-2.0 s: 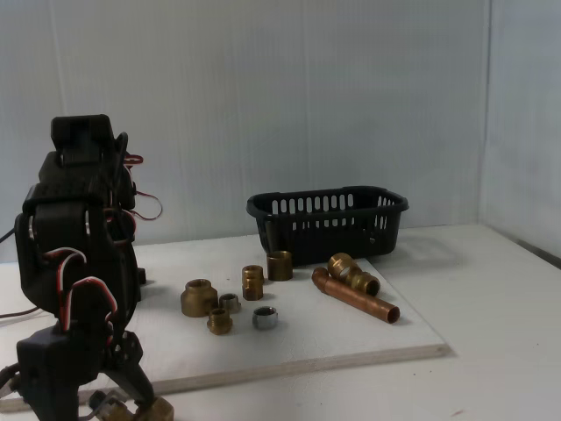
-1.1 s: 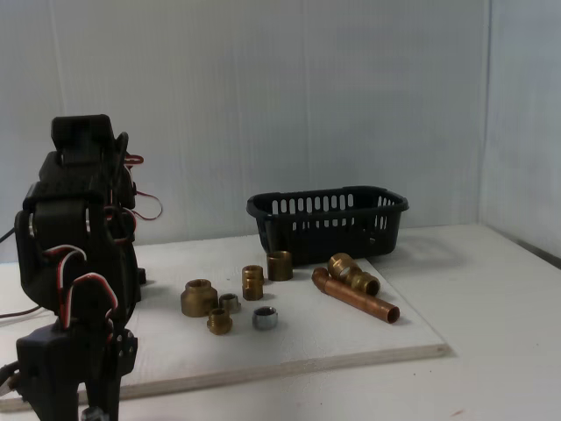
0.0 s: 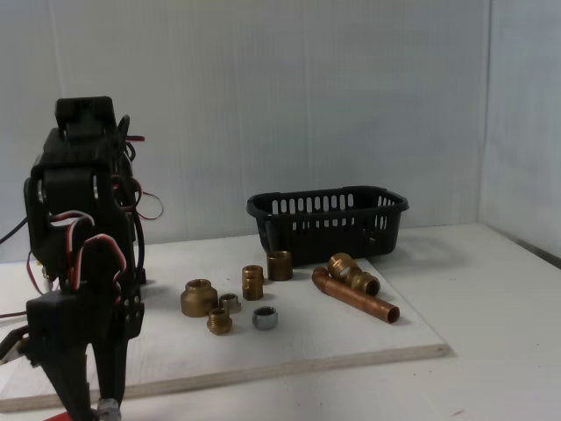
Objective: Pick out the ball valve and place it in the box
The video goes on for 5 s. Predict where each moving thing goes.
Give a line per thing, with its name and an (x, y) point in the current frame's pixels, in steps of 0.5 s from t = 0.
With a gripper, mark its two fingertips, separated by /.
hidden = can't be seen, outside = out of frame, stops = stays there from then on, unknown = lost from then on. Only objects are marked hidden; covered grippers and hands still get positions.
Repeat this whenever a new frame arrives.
brass ball valve with red handle: (98, 419) (99, 419) (107, 419) (115, 417) (121, 416) (134, 400) (154, 363) (189, 325) (226, 283) (258, 230) (274, 193)
gripper: outside outside (106, 404)/(112, 400) (108, 401)/(113, 398) (113, 399)/(118, 396) (133, 388)/(137, 385) (151, 337)/(154, 335) (181, 323)/(184, 321) (223, 262)/(225, 261) (255, 215)/(256, 214) (267, 183)/(267, 183)

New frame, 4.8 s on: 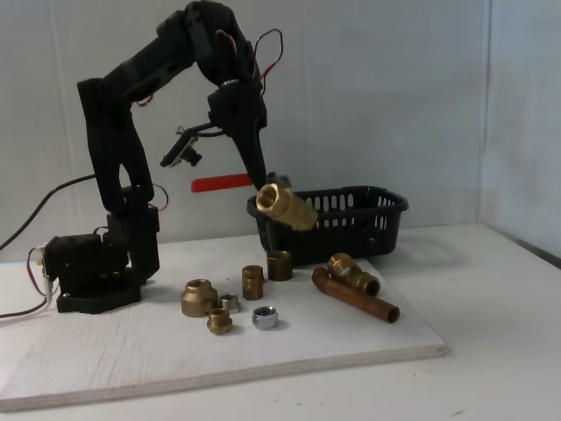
brass ball valve with red handle: (271, 200) (278, 182) (281, 168) (291, 168) (306, 178) (312, 176) (318, 209) (321, 224) stops
gripper: (264, 189)/(264, 188) (268, 171)/(268, 171) (269, 159)/(268, 159) (277, 154)/(275, 154) (300, 178)/(299, 178) (301, 171)/(300, 171) (303, 175)/(302, 175) (303, 173)/(303, 173) (289, 169)/(289, 169) (257, 193)/(257, 193) (254, 194)/(254, 194)

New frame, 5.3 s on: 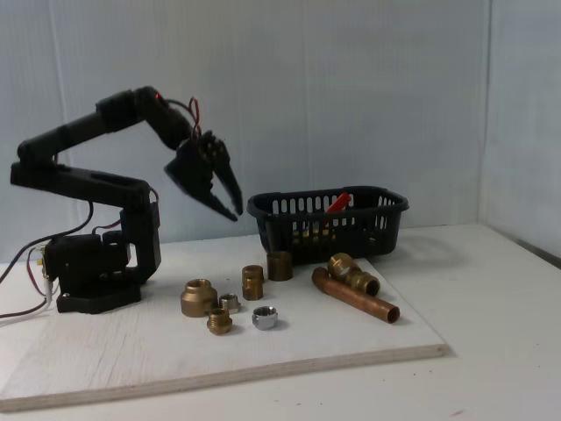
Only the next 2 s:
gripper: (240, 217)/(240, 217) (235, 242)/(235, 242) (226, 281)/(226, 281) stops

